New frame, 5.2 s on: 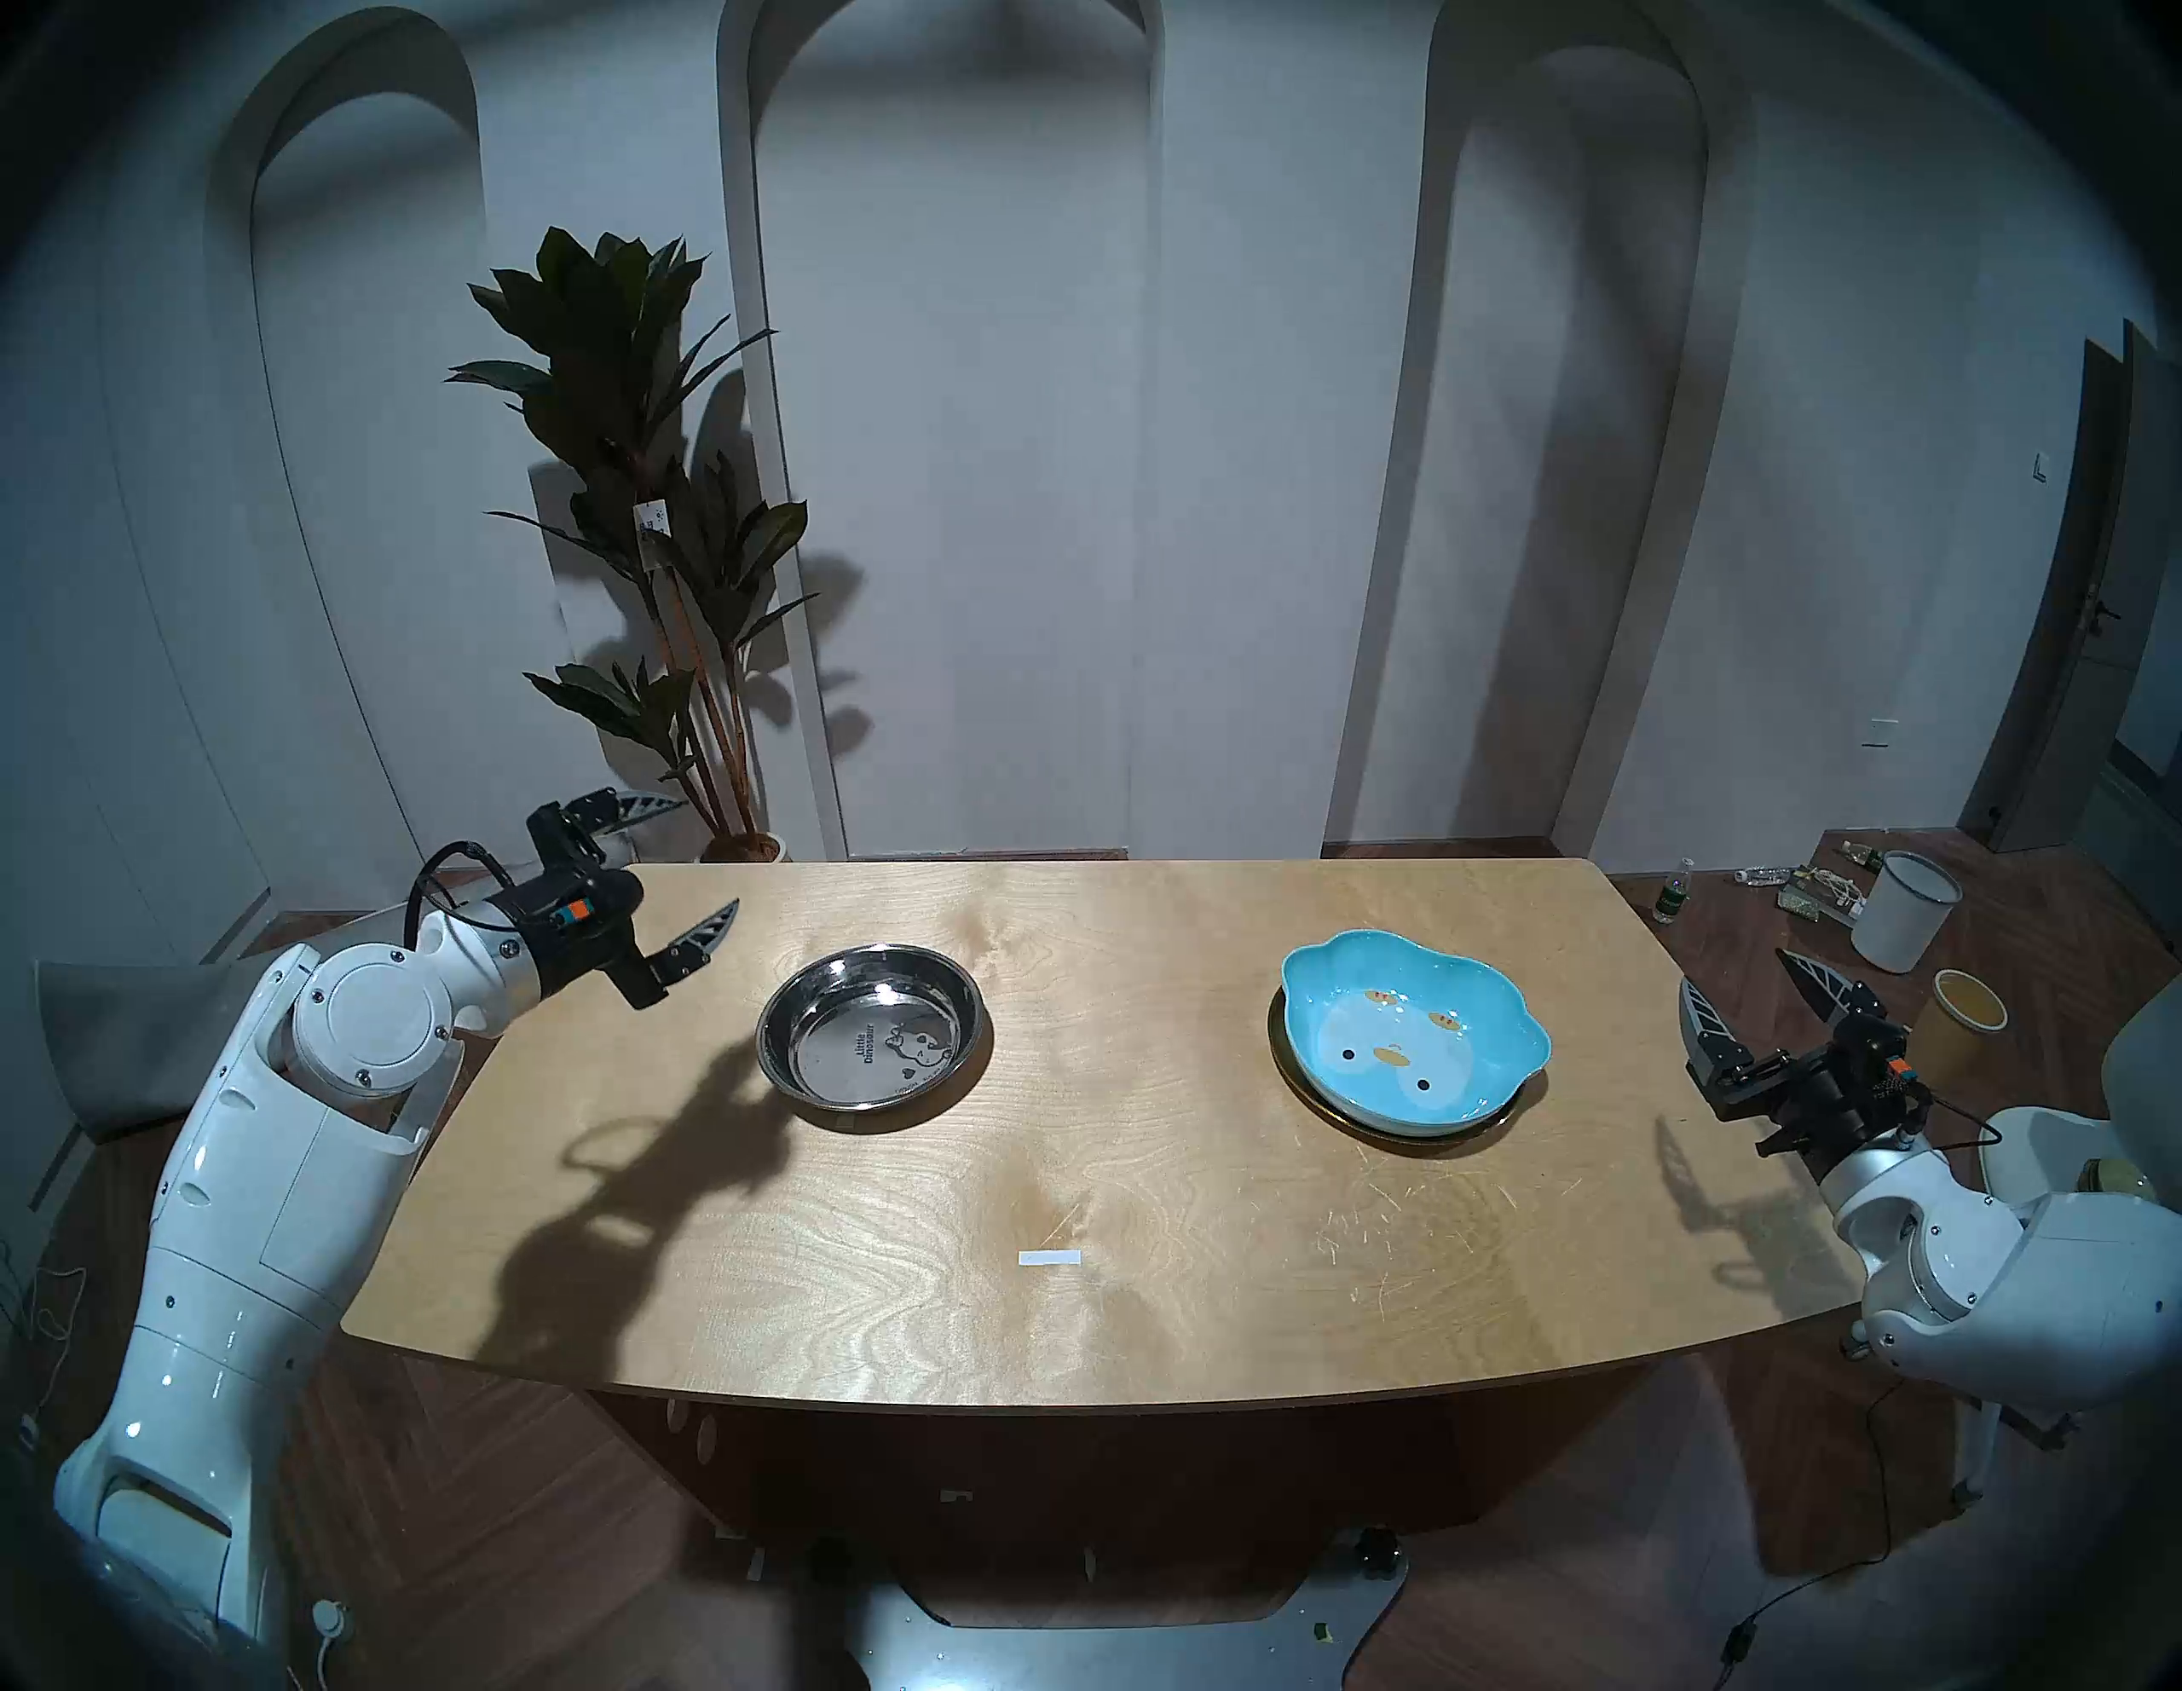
deep silver steel plate: [869, 1030] [869, 1030] [869, 1030] [869, 1030] [869, 1030] [869, 1030] [870, 1019] [871, 1002] [873, 985] [945, 964] [1018, 943]
robot's left gripper: [668, 806]/[722, 897] [669, 902]/[678, 1004] [670, 929]/[658, 1029] [728, 975]/[700, 1069] [798, 1001]/[760, 1087] [825, 1010]/[783, 1090] [831, 1008]/[784, 1084] [809, 1048]/[792, 1073] [798, 1047]/[797, 1049] [818, 968]/[816, 970] [901, 957]/[900, 959]
robot's right gripper: [1763, 948]/[1672, 976] [1780, 915]/[1689, 944] [1797, 908]/[1705, 935] [1771, 908]/[1678, 935] [1770, 917]/[1676, 946] [1783, 912]/[1687, 942] [1801, 912]/[1702, 942] [1817, 909]/[1714, 939] [1815, 916]/[1710, 950] [1831, 927]/[1727, 963] [1863, 908]/[1758, 928]

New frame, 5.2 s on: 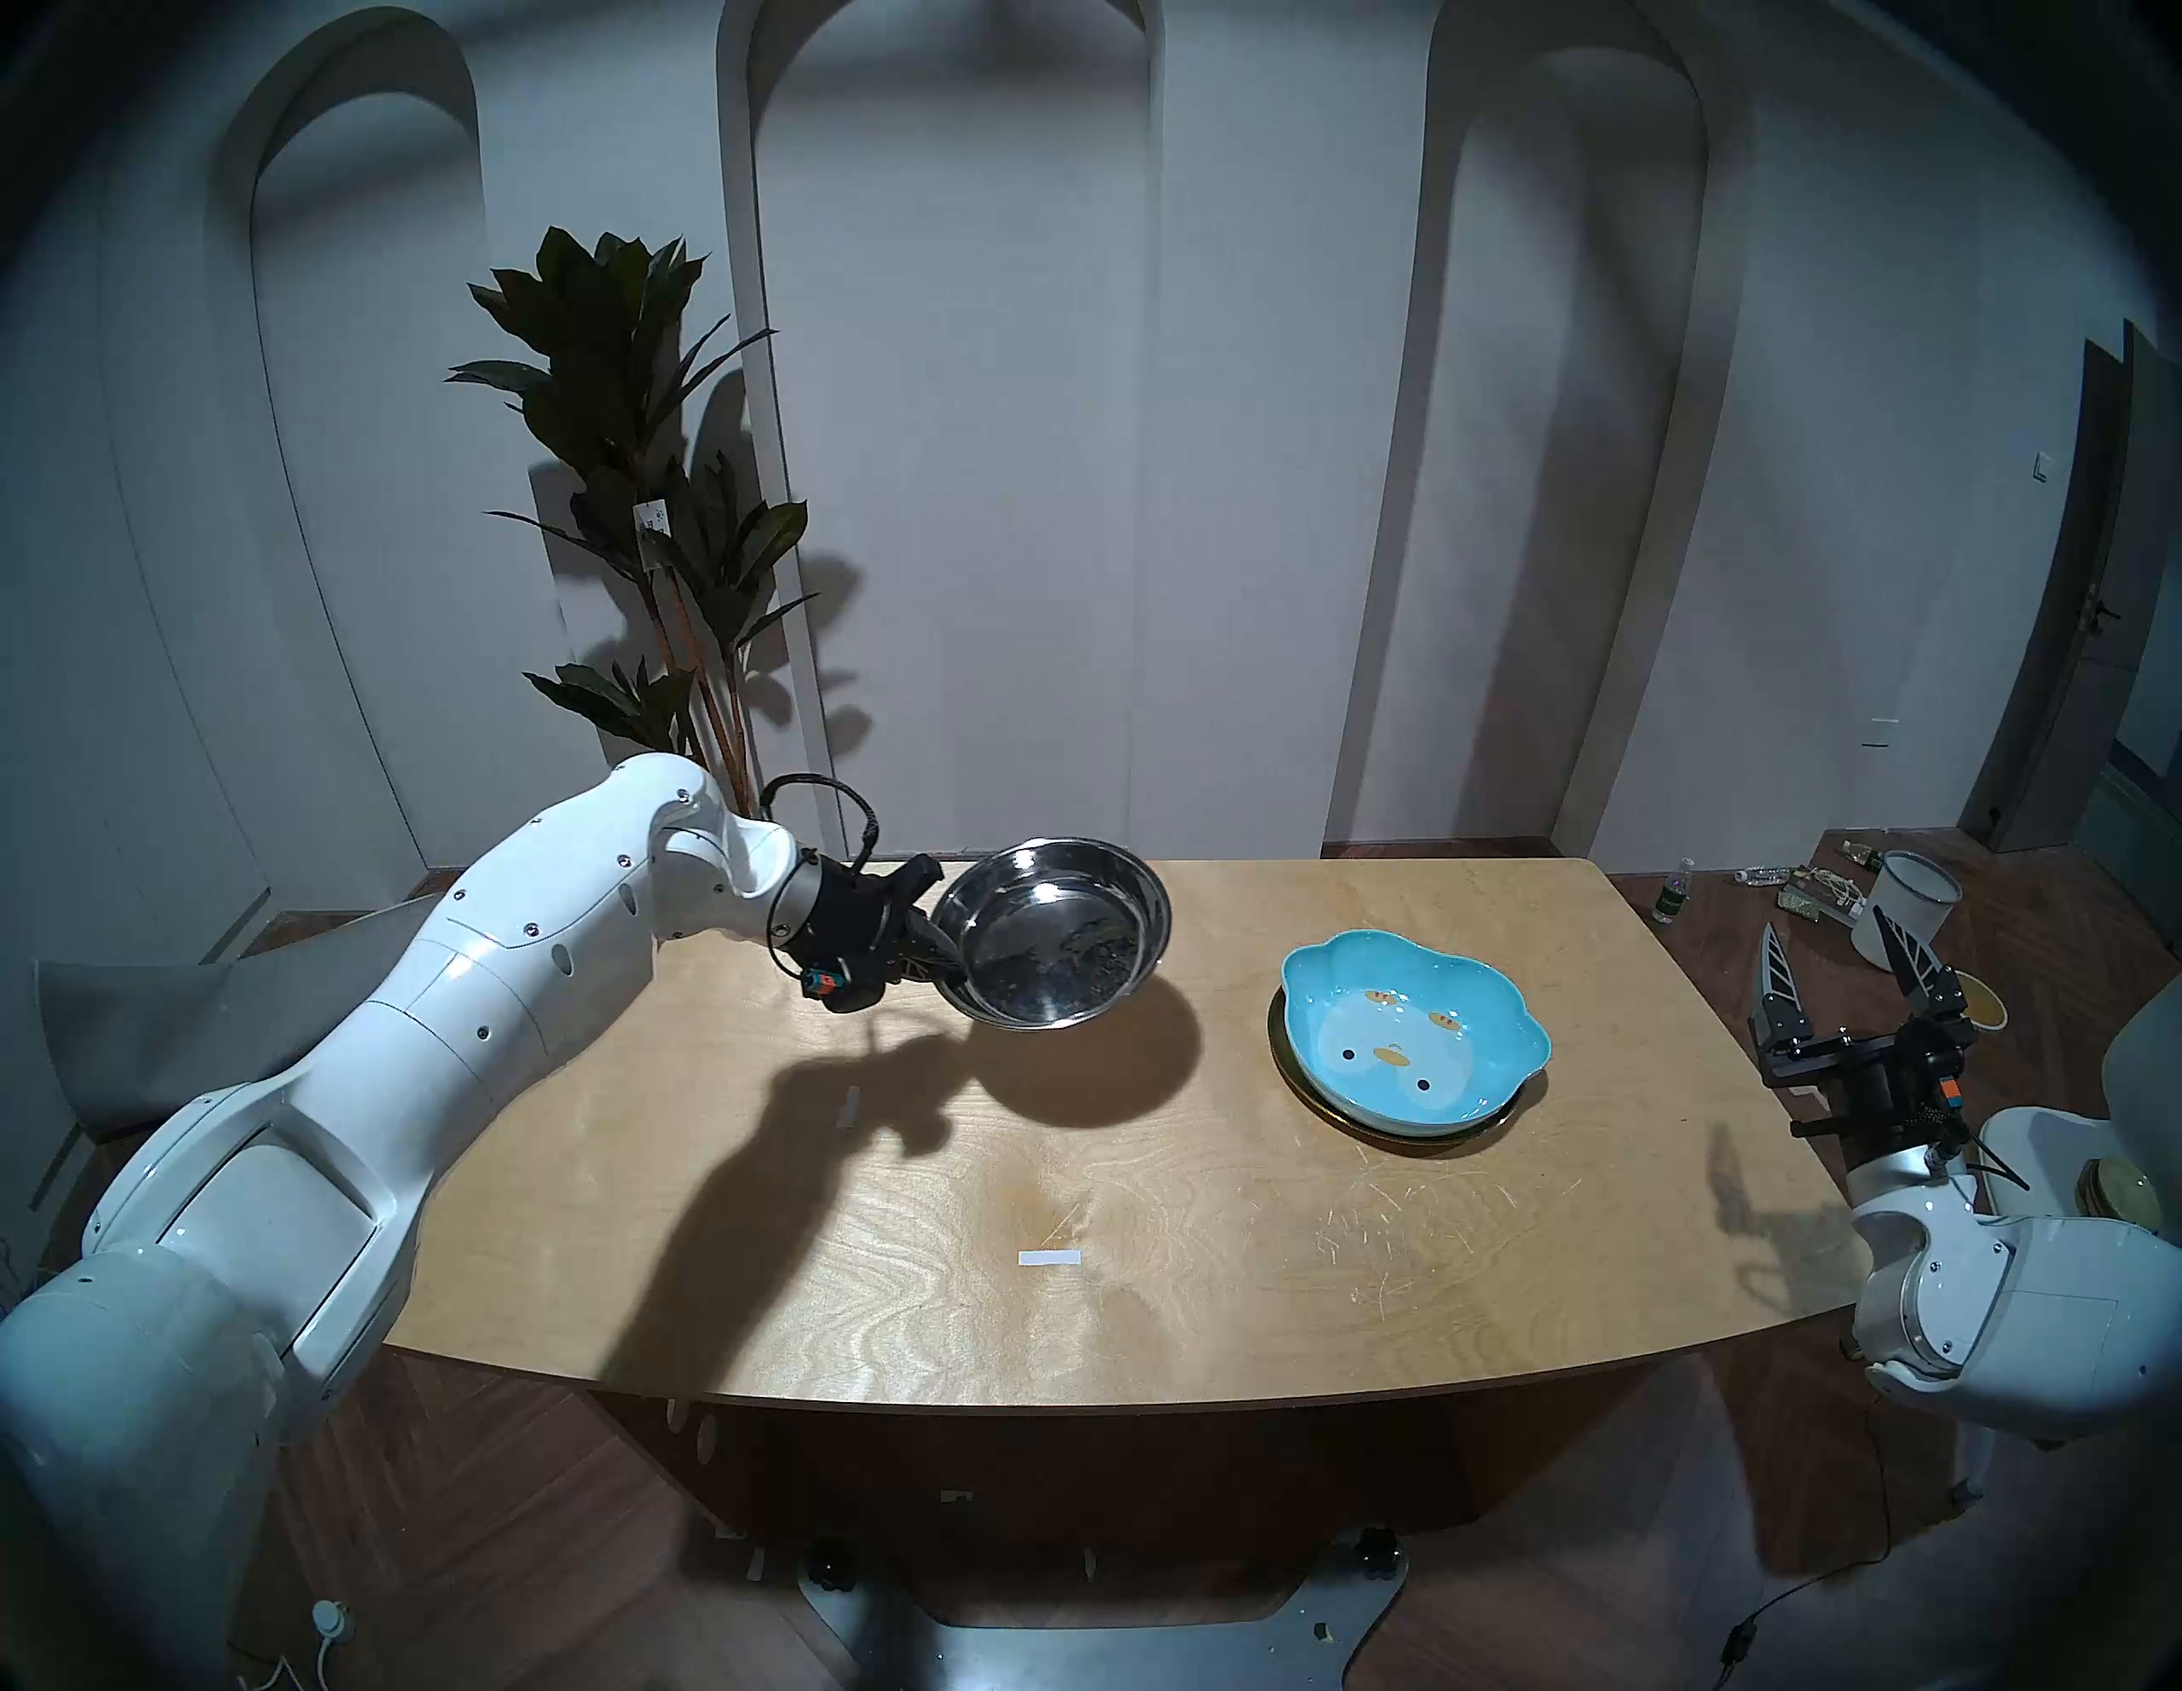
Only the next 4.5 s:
deep silver steel plate: [1047, 934] [1149, 941] [1251, 949] [1341, 956] [1380, 965] [1413, 975] [1422, 992] [1422, 1010] [1416, 1028] [1412, 1043]
robot's left gripper: [943, 972]/[941, 974] [1114, 943]/[1112, 945] [1212, 990]/[1210, 992] [1234, 988]/[1231, 989] [1284, 964]/[1281, 966] [1307, 986]/[1304, 987] [1325, 1000]/[1322, 1001] [1330, 1023]/[1327, 1024] [1333, 1037]/[1330, 1038] [1376, 1005]/[1309, 1032]
robot's right gripper: [1862, 904]/[1757, 921] [1835, 912]/[1730, 930] [1836, 936]/[1732, 949] [1838, 971]/[1735, 982] [1833, 1008]/[1731, 1017] [1833, 1019]/[1732, 1026] [1831, 1031]/[1730, 1040] [1826, 1040]/[1724, 1050] [1824, 1059]/[1722, 1068] [1837, 1053]/[1735, 1058]

